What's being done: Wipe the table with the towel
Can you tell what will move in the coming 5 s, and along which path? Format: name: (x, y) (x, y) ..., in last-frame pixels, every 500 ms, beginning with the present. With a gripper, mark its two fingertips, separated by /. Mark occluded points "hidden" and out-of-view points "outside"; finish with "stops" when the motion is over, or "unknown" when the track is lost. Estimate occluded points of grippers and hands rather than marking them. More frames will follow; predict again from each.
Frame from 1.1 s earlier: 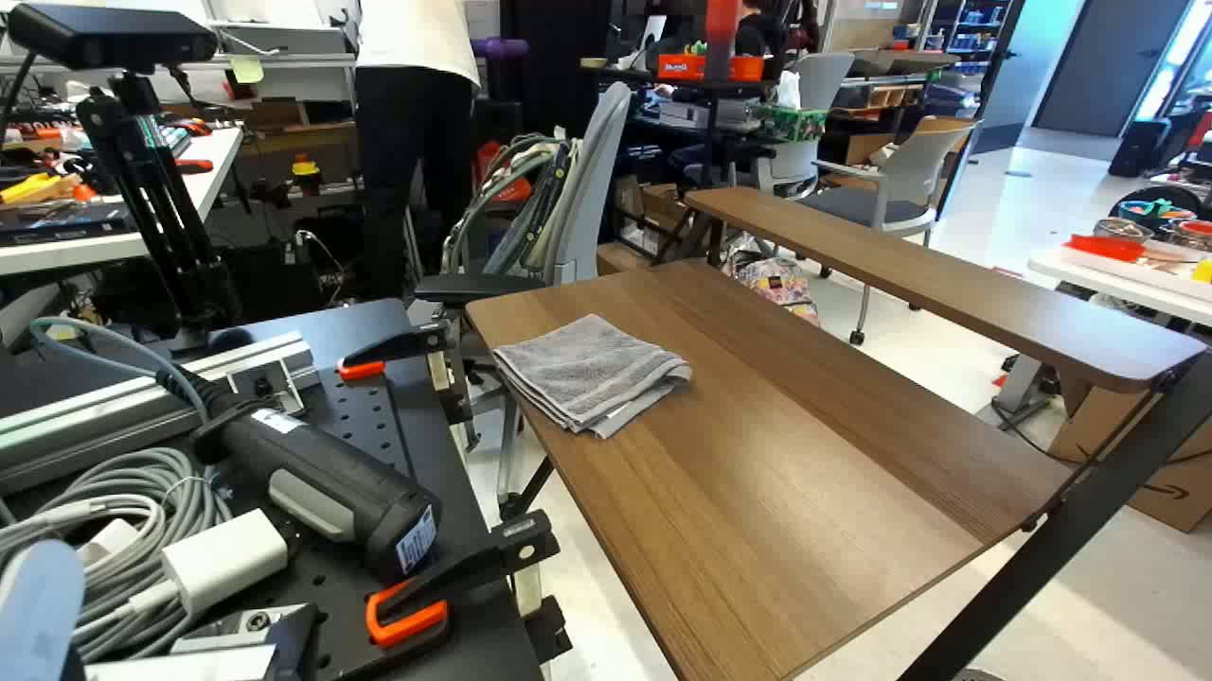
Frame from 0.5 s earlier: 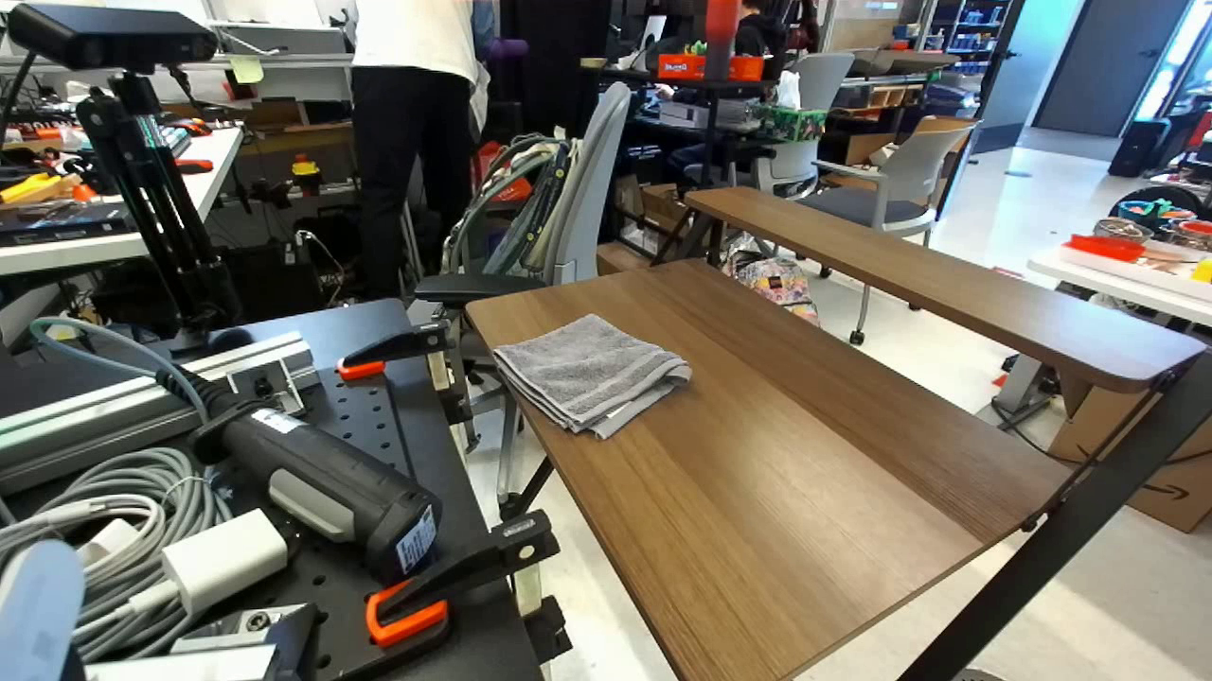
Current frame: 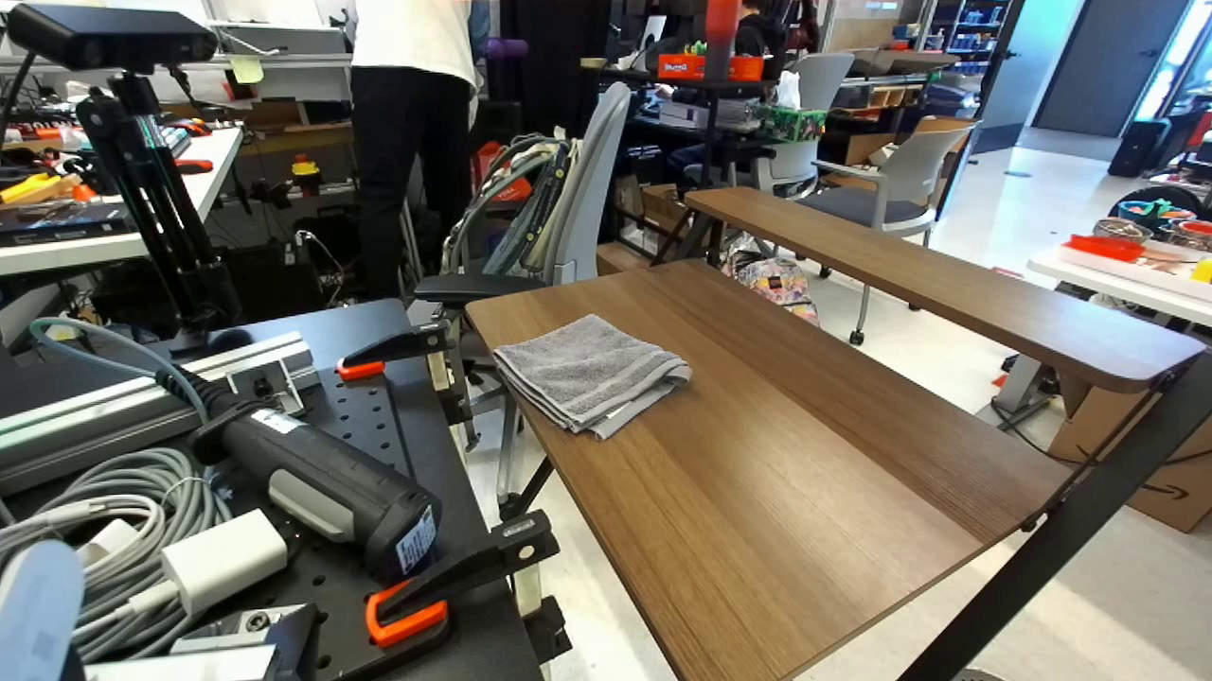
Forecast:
folded gray towel: (591, 373) (591, 373) (591, 373) (594, 371) (609, 372) (651, 390) (725, 432) (745, 439) (756, 442) stops
gripper: outside (602, 201)/(543, 189) (597, 322)/(548, 300) (618, 357)/(572, 336) (631, 360)/(586, 340) (679, 375)/(630, 352) (771, 413)/(712, 385) (816, 427)/(752, 398) (802, 376)/(733, 348) (800, 407)/(725, 371) (813, 433)/(737, 395)

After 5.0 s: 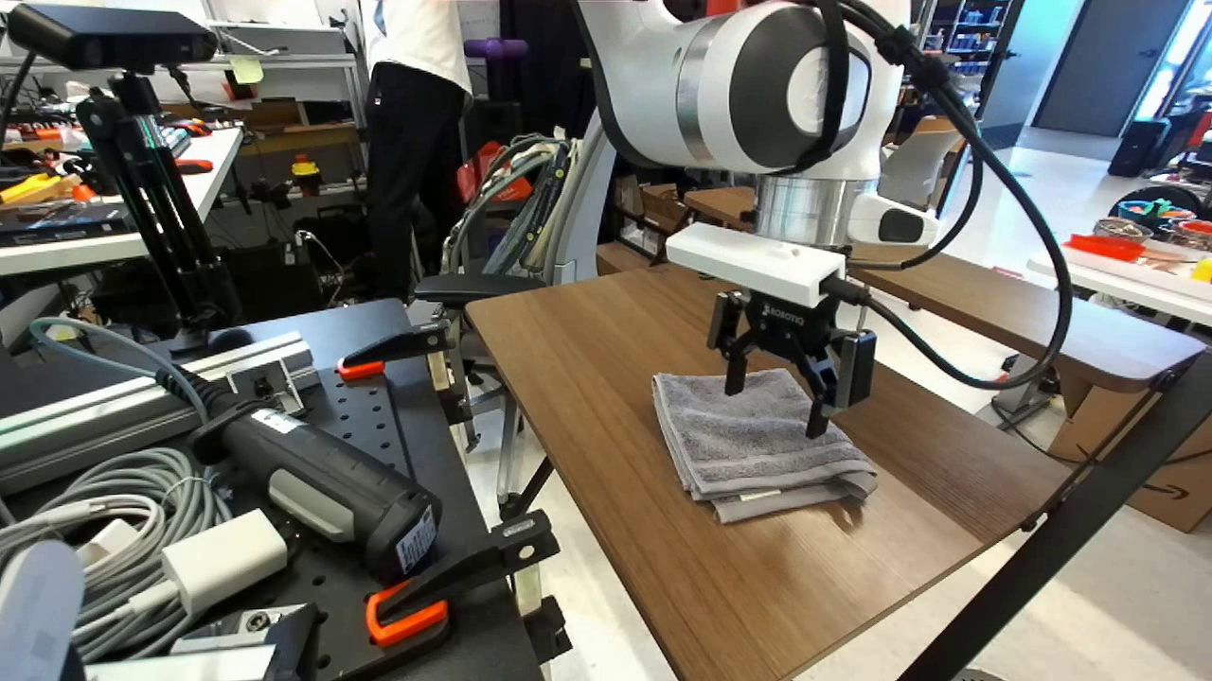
folded gray towel: (759, 443) (759, 442) (754, 433) (708, 398) (663, 363) (624, 333) (617, 327) (619, 328) (637, 335) (691, 359) (763, 388)
gripper: (813, 433)/(737, 395) (819, 446)/(746, 411) (805, 445)/(735, 416) (764, 411)/(701, 389) (711, 371)/(658, 354) (659, 328)/(617, 310) (635, 298)/(598, 276) (638, 325)/(603, 300) (654, 344)/(618, 318) (716, 372)/(677, 341) (793, 410)/(752, 370)

